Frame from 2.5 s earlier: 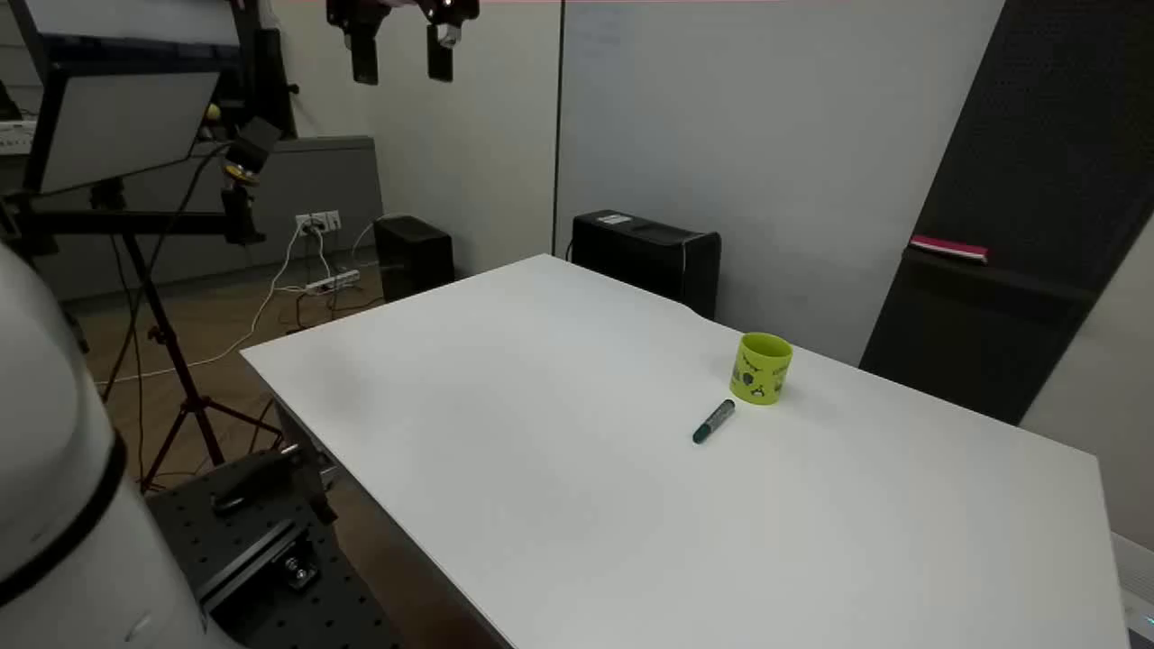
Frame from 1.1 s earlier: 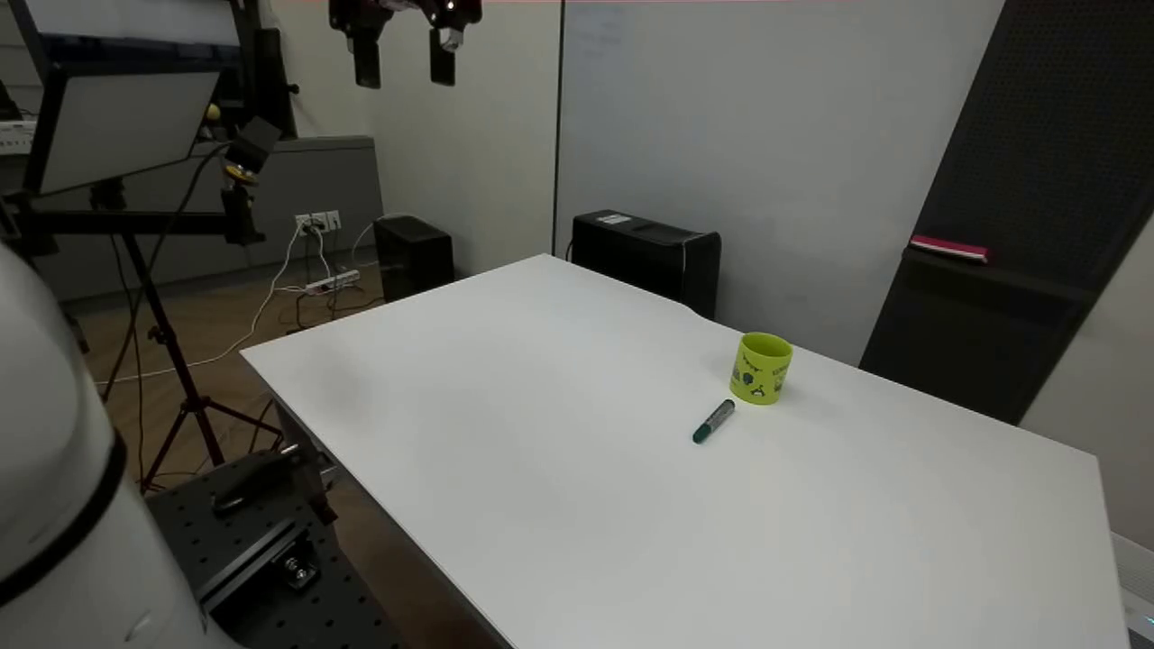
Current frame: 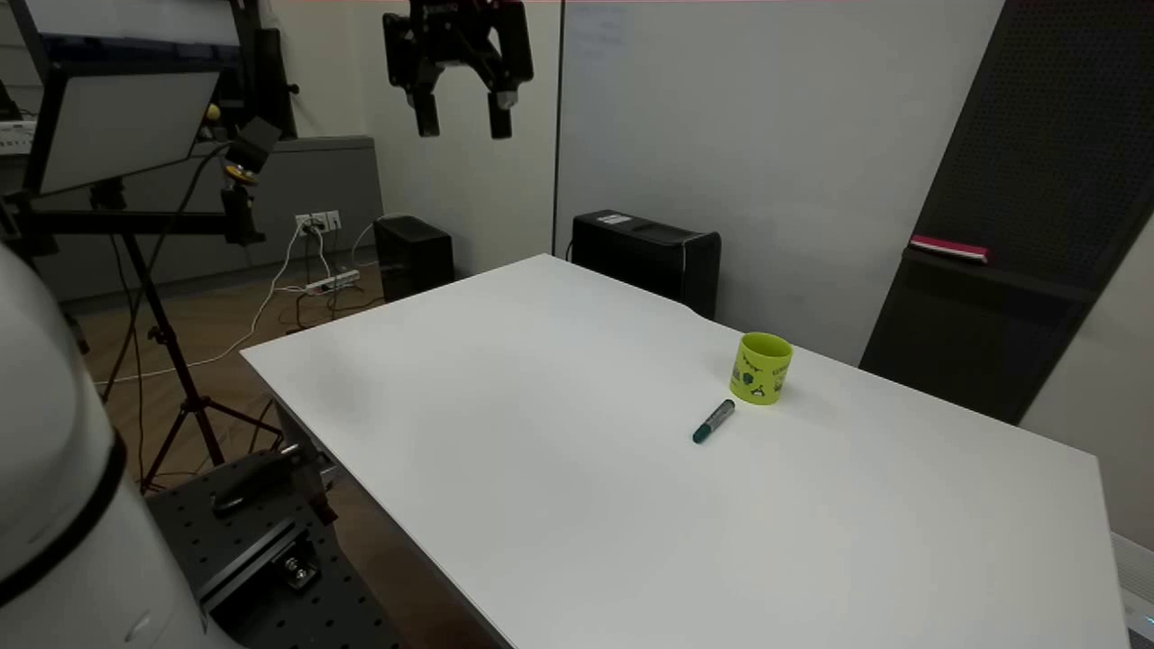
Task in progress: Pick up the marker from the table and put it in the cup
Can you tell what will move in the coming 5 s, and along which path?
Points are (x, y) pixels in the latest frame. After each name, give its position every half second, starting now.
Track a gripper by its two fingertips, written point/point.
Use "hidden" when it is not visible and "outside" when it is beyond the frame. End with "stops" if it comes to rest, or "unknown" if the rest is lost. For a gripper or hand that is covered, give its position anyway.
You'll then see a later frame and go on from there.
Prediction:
black two-finger gripper: (429, 135)/(501, 137) (458, 164)/(530, 171) (496, 202)/(568, 214) (505, 216)/(577, 230) (505, 216)/(577, 231) (527, 233)/(599, 248) (556, 250)/(629, 267) (594, 262)/(667, 281) (631, 273)/(706, 295) (672, 290)/(747, 315) (696, 309)/(770, 337)

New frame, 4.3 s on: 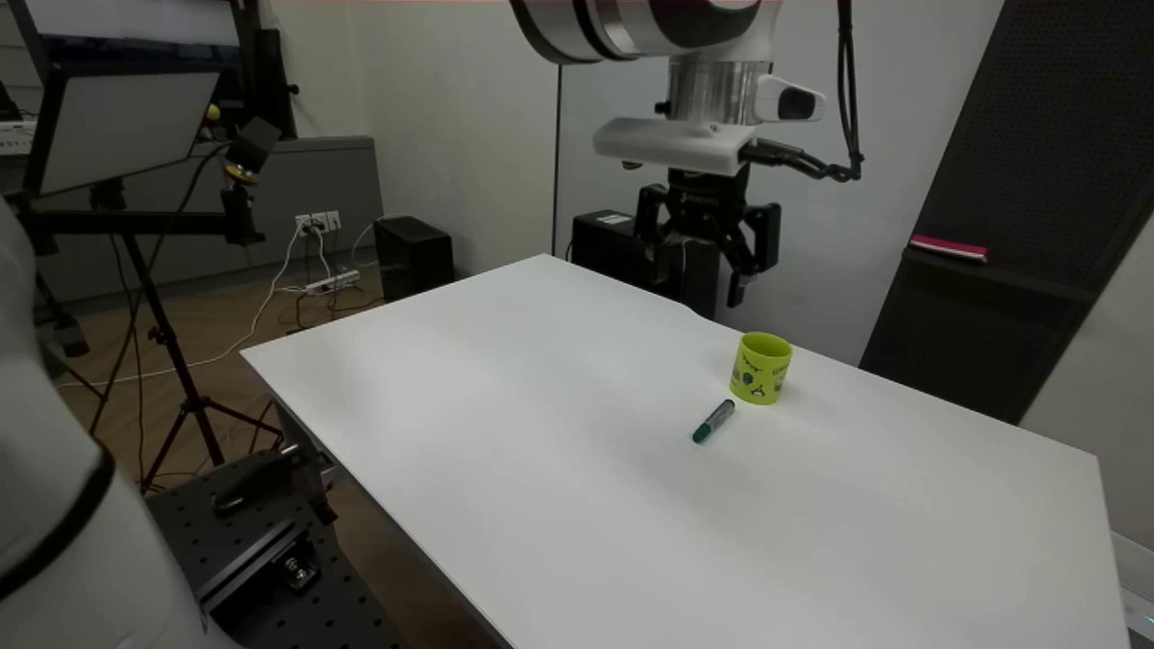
black two-finger gripper: (658, 283)/(734, 306) (696, 304)/(771, 331) (696, 319)/(766, 348) (694, 326)/(761, 353) (690, 342)/(753, 370) (685, 359)/(745, 387) (683, 374)/(743, 403) (692, 384)/(754, 411) (690, 385)/(751, 412) (683, 390)/(744, 417) (684, 399)/(741, 427)

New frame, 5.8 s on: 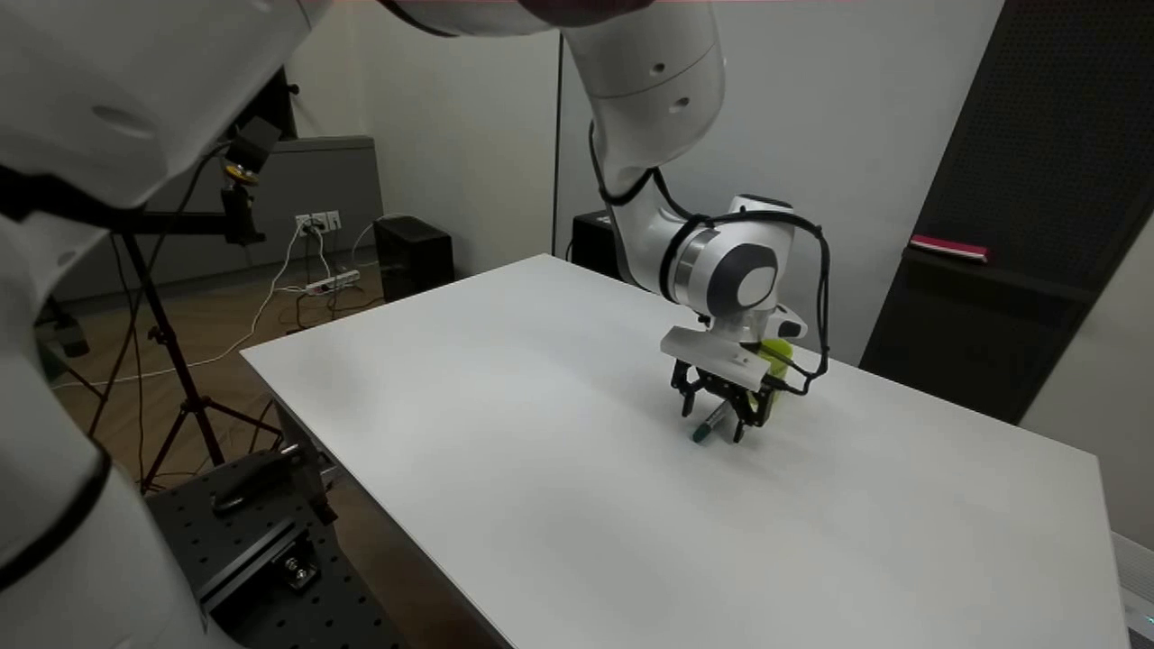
green-capped marker: (714, 422) (715, 423) (721, 425) (738, 422) (767, 394) (797, 366) (797, 340) (784, 336) (768, 337) (754, 339) (750, 339)
black two-finger gripper: (685, 415)/(736, 442) (699, 428)/(724, 443) (712, 432)/(723, 440) (727, 429)/(738, 436) (755, 400)/(766, 407) (783, 371)/(795, 377) (783, 346)/(795, 351) (768, 341)/(781, 346) (752, 342)/(764, 347) (738, 343)/(749, 348) (734, 345)/(745, 350)

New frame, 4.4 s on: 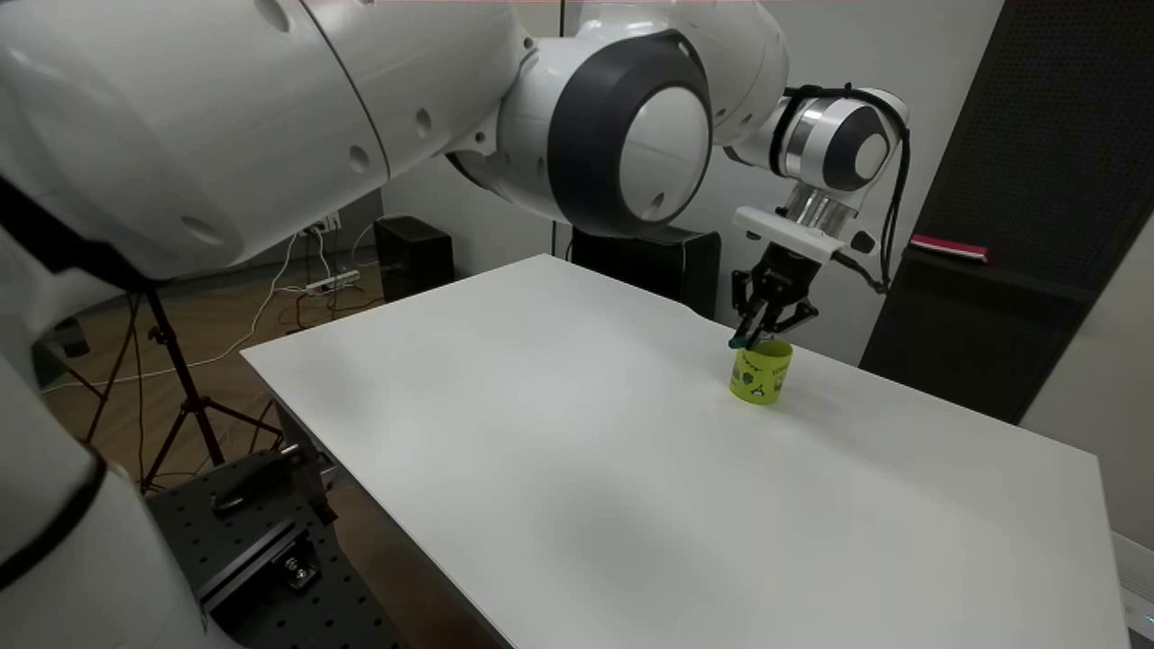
green-capped marker: (756, 339) (750, 339) (750, 341) (751, 342) (756, 341) (760, 343) (775, 343) (792, 338) (797, 334) (799, 328) (806, 324)
black two-finger gripper: (739, 343)/(750, 348) (734, 344)/(745, 350) (734, 346)/(745, 352) (735, 348)/(746, 353) (740, 346)/(750, 352) (744, 348)/(755, 353) (763, 347)/(774, 352) (785, 341)/(795, 346) (794, 337)/(805, 341) (797, 332)/(807, 336) (802, 328)/(811, 331)

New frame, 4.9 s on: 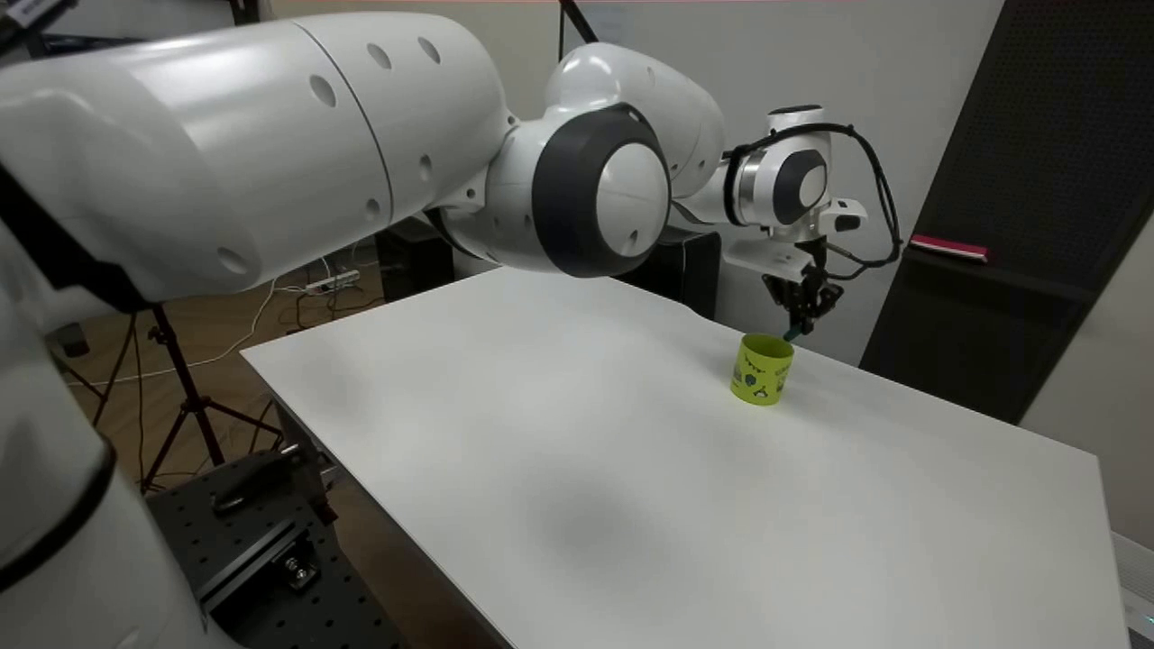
green-capped marker: (804, 324) (814, 321) (804, 315) (795, 318) (796, 323) (799, 324) (793, 326) (775, 333) (756, 354) (752, 363) (752, 364)
black two-finger gripper: (801, 328)/(810, 332) (809, 326)/(818, 330) (797, 323)/(806, 326) (786, 325)/(795, 328) (787, 329)/(796, 333) (790, 332)/(799, 335) (783, 335)/(792, 339) (762, 344)/(771, 347) (750, 347)/(770, 353) (737, 336)/(778, 347) (719, 312)/(770, 319)

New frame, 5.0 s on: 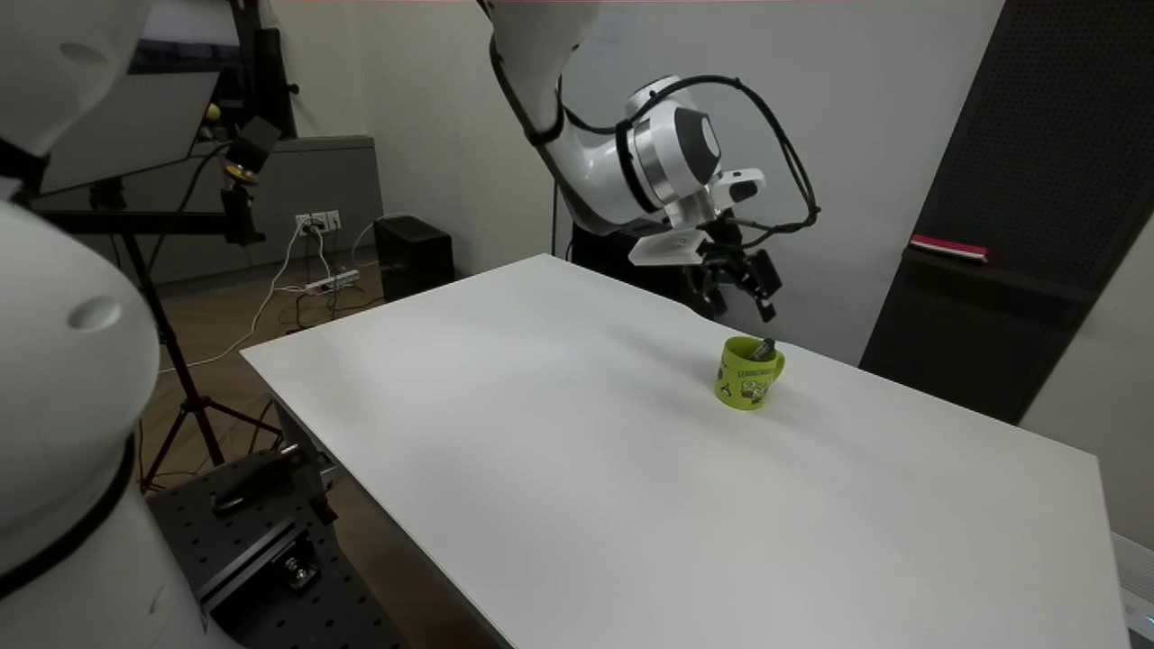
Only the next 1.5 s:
black two-finger gripper: (719, 312)/(770, 319) (657, 307)/(713, 319) (635, 312)/(692, 327) (627, 314)/(685, 330)

